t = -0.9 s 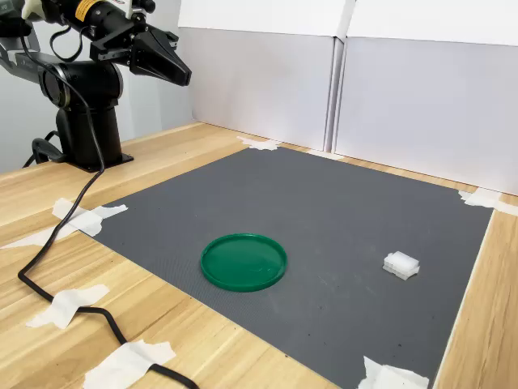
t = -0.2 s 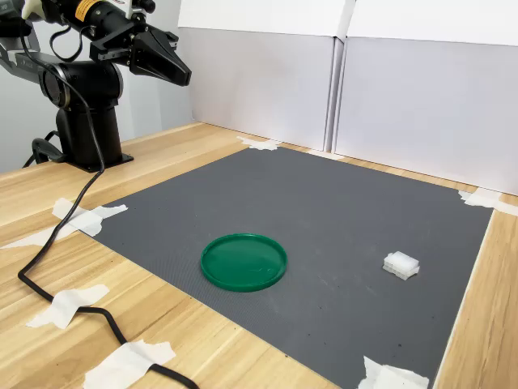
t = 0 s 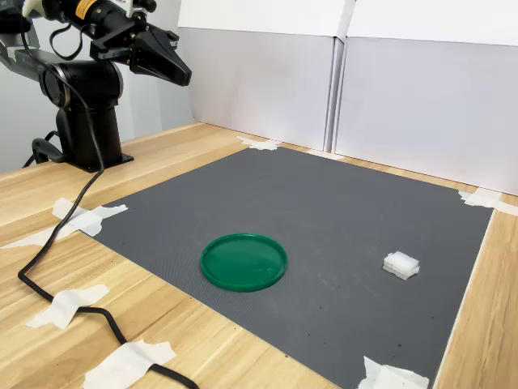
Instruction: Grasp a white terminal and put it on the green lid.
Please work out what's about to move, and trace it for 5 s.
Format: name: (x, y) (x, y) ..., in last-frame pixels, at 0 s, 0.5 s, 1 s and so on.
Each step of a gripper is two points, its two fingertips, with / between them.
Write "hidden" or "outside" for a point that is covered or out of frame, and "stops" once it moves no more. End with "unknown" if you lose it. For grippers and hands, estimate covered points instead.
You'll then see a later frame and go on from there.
white plastic terminal: (401, 265) (401, 265) (401, 265) (401, 265) (401, 265) (401, 265) (401, 265) (401, 265) (401, 265) (401, 266) (390, 184)
black robot gripper: (187, 79)/(189, 77) (203, 67)/(206, 65) (226, 71)/(227, 69) (275, 68)/(274, 66) (373, 104)/(358, 92) (424, 183)/(399, 156) (430, 240)/(407, 204) (415, 268)/(394, 229) (414, 289)/(392, 249) (407, 282)/(397, 264) (396, 196)/(385, 182)

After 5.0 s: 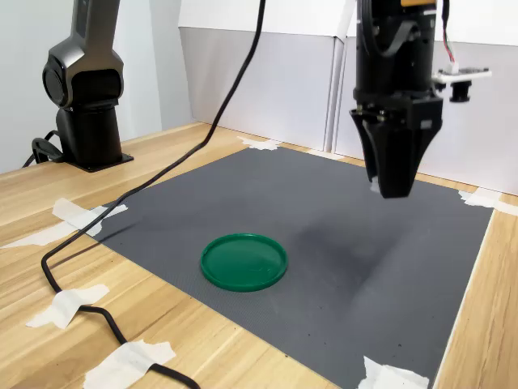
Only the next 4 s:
white plastic terminal: (390, 184) (303, 172) (243, 223) (237, 245) (233, 249) stops
black robot gripper: (396, 196)/(385, 182) (303, 183)/(302, 170) (241, 236)/(245, 220) (232, 241)/(239, 226) (220, 156)/(234, 150) outside outside (180, 19)/(183, 18) (173, 49)/(177, 47)

